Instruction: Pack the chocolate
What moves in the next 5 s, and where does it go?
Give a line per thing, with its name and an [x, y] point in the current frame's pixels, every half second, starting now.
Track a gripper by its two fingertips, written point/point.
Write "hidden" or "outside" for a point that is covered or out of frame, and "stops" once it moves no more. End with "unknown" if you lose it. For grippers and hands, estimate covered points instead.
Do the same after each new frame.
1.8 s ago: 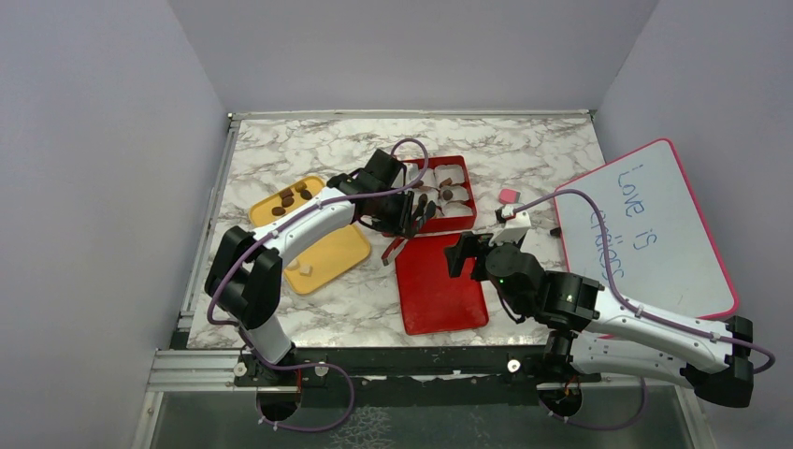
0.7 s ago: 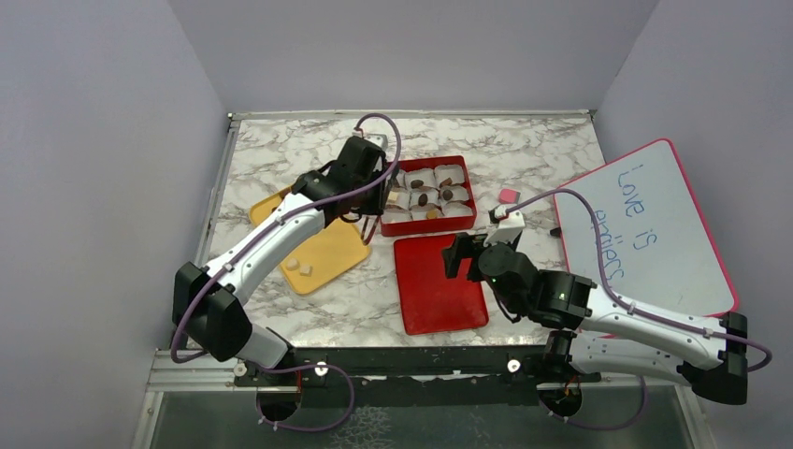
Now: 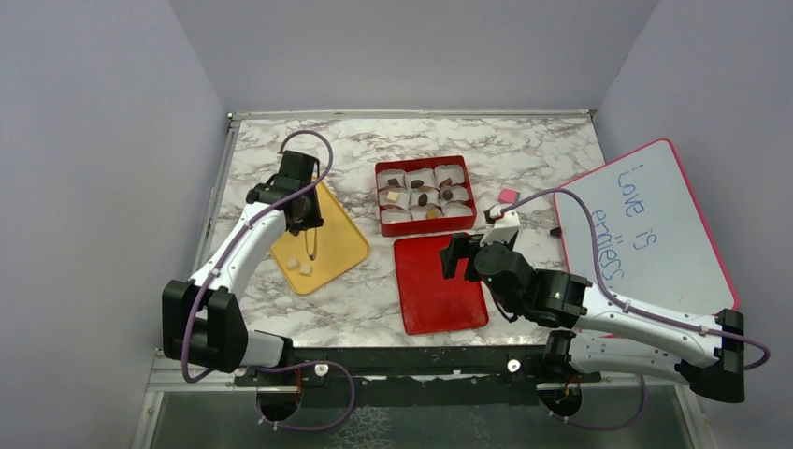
black-tipped metal tongs: [309, 221] [295, 233] [294, 234] [295, 238] [295, 238] [295, 240] [299, 237] [304, 231] [322, 220] [370, 213] [425, 226]
dark chocolate piece: hidden hidden hidden hidden hidden hidden hidden [301, 196] [323, 186] [382, 177] [446, 194]
robot's left gripper: [307, 225]/[316, 224] [292, 239]/[301, 237] [292, 243]/[302, 240] [290, 247]/[300, 243] [288, 246]/[298, 242] [291, 248]/[301, 244] [297, 245]/[303, 243] [301, 233]/[307, 231] [315, 223]/[319, 222] [369, 215]/[374, 215] [423, 229]/[428, 230]

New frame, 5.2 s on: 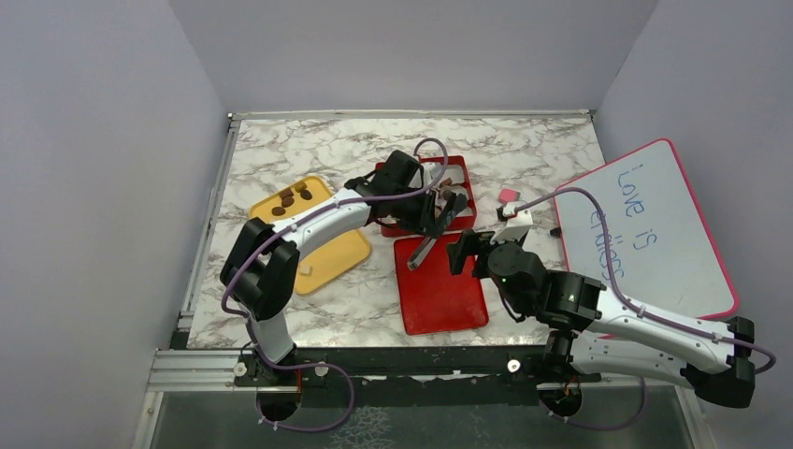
black-tipped metal tongs: [435, 231] [437, 236] [436, 226] [435, 215] [423, 200] [371, 164] [352, 155] stops
robot's left gripper: [432, 234]/[437, 235] [434, 239]/[440, 240] [434, 238]/[442, 239] [435, 234]/[442, 236] [422, 198]/[431, 199] [353, 162]/[362, 161] [345, 154]/[353, 153] [346, 166]/[359, 164] [336, 147]/[367, 141] [329, 175]/[363, 171] [311, 217]/[346, 217]
robot's right gripper: [448, 244]/[484, 240] [452, 243]/[488, 240] [453, 244]/[489, 242] [453, 245]/[489, 243] [449, 248]/[485, 246] [444, 254]/[479, 251] [442, 260]/[476, 256] [445, 258]/[479, 254] [441, 265]/[474, 262] [431, 278]/[463, 275] [423, 312]/[444, 289]

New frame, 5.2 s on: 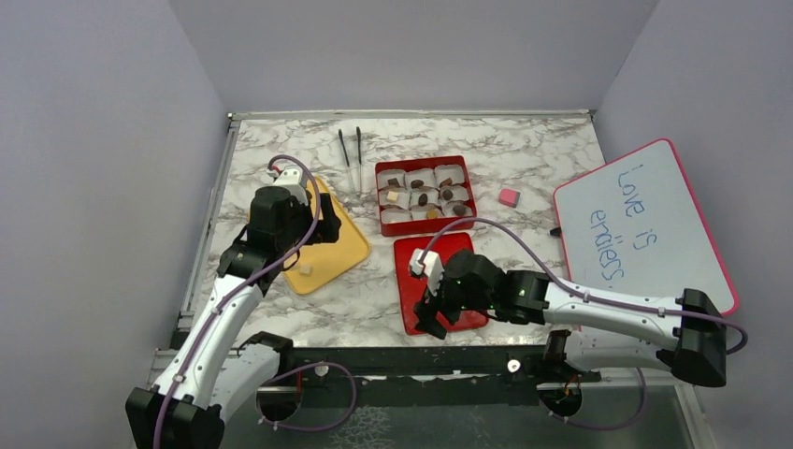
red box lid: [440, 284] [440, 284] [440, 284] [440, 284] [438, 283] [434, 287] [427, 288] [420, 285] [415, 280] [413, 281] [408, 271]
robot's left gripper: [303, 220]/[339, 220] [280, 214]/[320, 212] [265, 214]/[306, 208] [259, 214]/[301, 207] [259, 213]/[301, 206] [297, 212]/[331, 222] [345, 233]/[358, 263] [372, 256]/[371, 285] [387, 271]/[382, 296] [387, 275]/[385, 286] [385, 267]/[385, 271]
robot's right gripper: [416, 326]/[427, 297] [422, 330]/[419, 307] [425, 336]/[423, 327] [427, 341]/[425, 333] [423, 337]/[423, 337] [422, 340]/[422, 340] [417, 334]/[417, 334] [413, 326]/[413, 326] [408, 318]/[408, 318] [406, 315]/[406, 315] [404, 293]/[407, 273]

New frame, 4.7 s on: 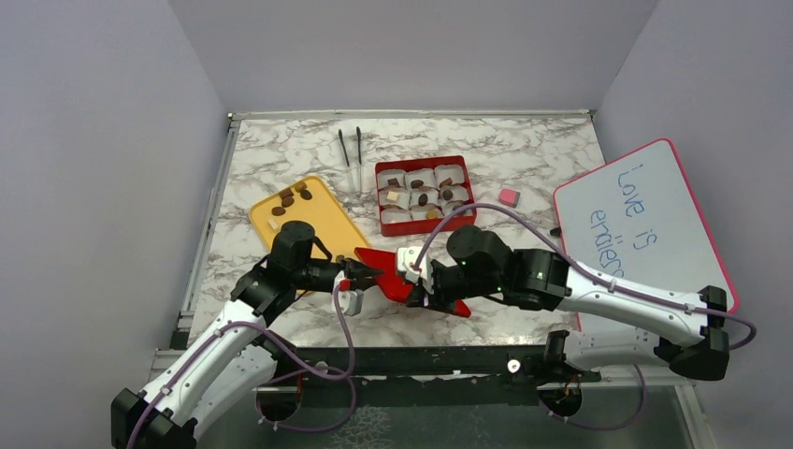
red box lid: [413, 282] [405, 261] [393, 232] [378, 205] [363, 233] [361, 253] [364, 258] [363, 256] [361, 242] [370, 204] [388, 174]
robot's left gripper: [385, 276]/[385, 280] [384, 260]/[385, 264] [376, 191]/[379, 194] [378, 174]/[381, 175] [374, 212]/[376, 213] [371, 240]/[373, 242] [372, 244]/[373, 247] [370, 244]/[371, 247] [351, 210]/[368, 237] [313, 158]/[354, 172] [325, 145]/[361, 147]
robot's right gripper: [406, 305]/[406, 302] [409, 273]/[423, 239] [421, 239]/[444, 206] [404, 253]/[430, 221] [414, 221]/[435, 185] [418, 256]/[419, 219] [420, 259]/[416, 231] [417, 251]/[416, 245] [419, 250]/[418, 246] [416, 232]/[417, 230] [424, 191]/[426, 191]

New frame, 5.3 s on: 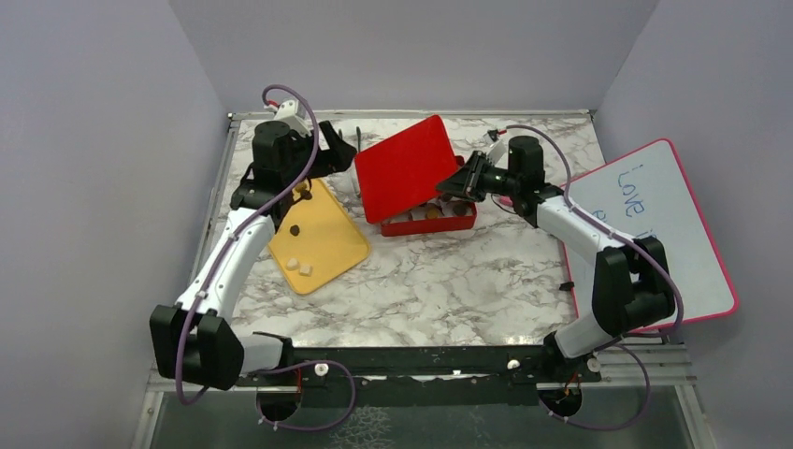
red box lid: [406, 170] [413, 177] [417, 179] [420, 181] [421, 182] [422, 183] [423, 184] [425, 186] stops
robot's left gripper: [327, 153]/[355, 148] [357, 168]/[372, 162] [364, 176]/[380, 169] [369, 179]/[380, 175] [379, 176]/[385, 173] [373, 174]/[390, 170] [369, 179]/[384, 176] [375, 179]/[380, 178] [378, 176]/[382, 175] [378, 177]/[385, 176] [376, 175]/[389, 173]
robot's right gripper: [436, 188]/[438, 190] [441, 192]/[442, 194] [445, 194]/[446, 196] [448, 196]/[449, 198] [448, 196]/[449, 199] [450, 196]/[451, 198] [454, 198]/[455, 201] [455, 201]/[456, 205] [463, 200]/[470, 210] [473, 203]/[486, 214] [473, 185]/[487, 194]

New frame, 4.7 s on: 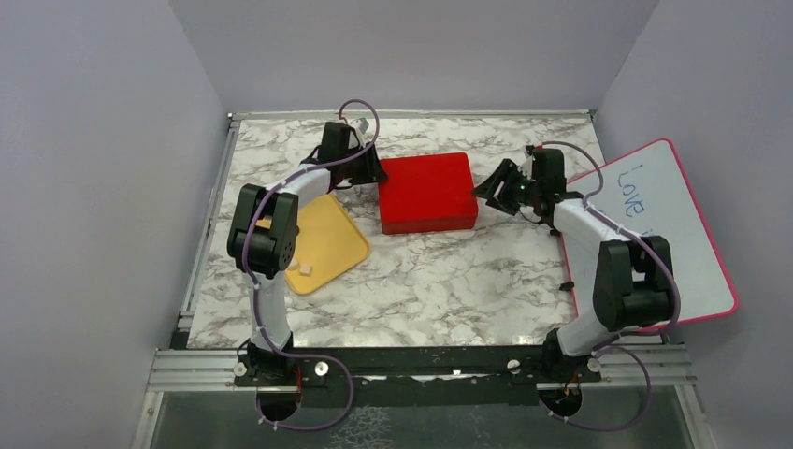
robot's left gripper: [377, 178]/[387, 177] [375, 174]/[390, 172] [372, 169]/[389, 167] [378, 159]/[386, 158] [378, 159]/[388, 158] [378, 158]/[390, 156] [383, 153]/[390, 152] [389, 174]/[395, 173] [390, 172]/[396, 171] [392, 171]/[399, 170] [385, 169]/[402, 166]
robot's right gripper: [473, 193]/[486, 203] [472, 185]/[486, 193] [472, 168]/[485, 174] [470, 166]/[480, 169] [470, 169]/[478, 172] [470, 171]/[478, 174] [484, 164]/[484, 165] [469, 187]/[469, 187] [474, 199]/[474, 199] stops

